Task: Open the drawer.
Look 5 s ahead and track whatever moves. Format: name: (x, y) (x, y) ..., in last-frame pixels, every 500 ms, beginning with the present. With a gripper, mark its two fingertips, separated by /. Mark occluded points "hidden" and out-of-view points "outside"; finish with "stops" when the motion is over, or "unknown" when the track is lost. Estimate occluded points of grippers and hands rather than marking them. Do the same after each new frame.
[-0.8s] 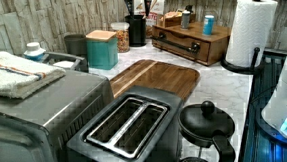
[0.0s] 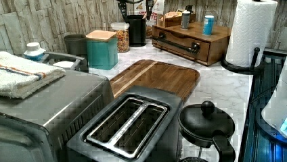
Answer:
black robot gripper: (127, 22)/(148, 20) (131, 26)/(153, 24) (146, 25)/(165, 22) (162, 19)/(178, 16) (165, 25)/(180, 20) (166, 29)/(181, 23) (166, 33)/(181, 26) (165, 37)/(180, 31) (163, 42)/(178, 36) (159, 44)/(174, 38) (157, 47)/(172, 42)

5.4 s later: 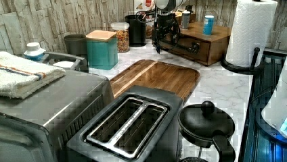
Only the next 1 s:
black robot gripper: (159, 54)/(173, 47) (158, 53)/(172, 47) (151, 55)/(166, 49)

